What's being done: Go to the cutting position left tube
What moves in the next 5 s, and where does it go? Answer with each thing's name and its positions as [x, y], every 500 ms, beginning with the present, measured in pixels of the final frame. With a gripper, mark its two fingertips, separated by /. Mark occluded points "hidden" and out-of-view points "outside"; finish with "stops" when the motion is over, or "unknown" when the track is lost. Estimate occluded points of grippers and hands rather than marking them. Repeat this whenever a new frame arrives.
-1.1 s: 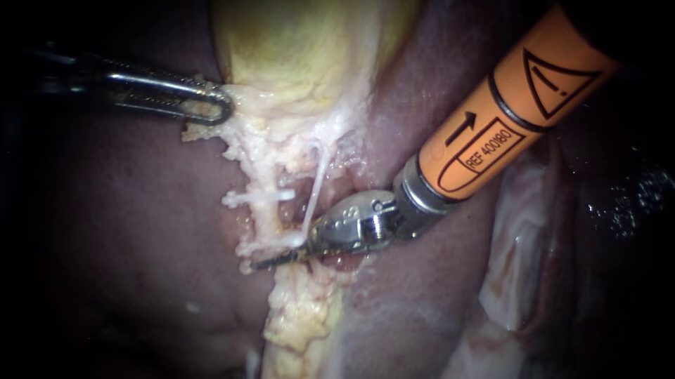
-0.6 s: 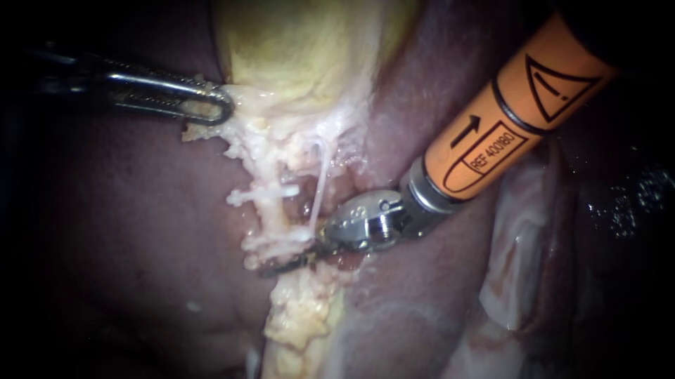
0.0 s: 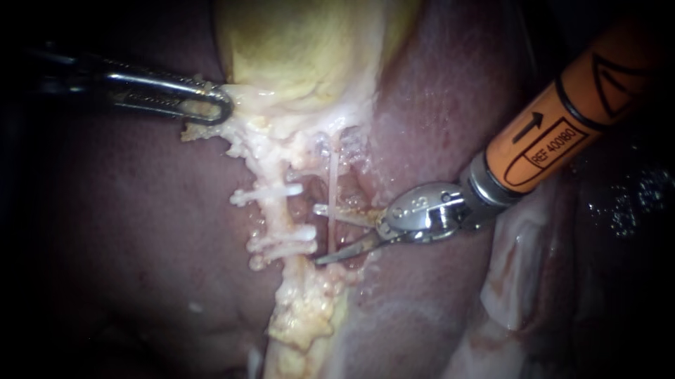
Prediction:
thick pale tube with white clips: [275, 212] [275, 212] [275, 212] [275, 212] [273, 211] [269, 211] [263, 211] [261, 212] [274, 212] [265, 214] [262, 215]
right gripper: [314, 262]/[314, 210] [348, 259]/[344, 204] [340, 268]/[335, 212] [319, 268]/[314, 213] [296, 264]/[294, 211] [269, 263]/[269, 213] [247, 262]/[246, 214] [240, 261]/[236, 213] [259, 261]/[257, 212] [226, 264]/[216, 213] [208, 259]/[204, 208]

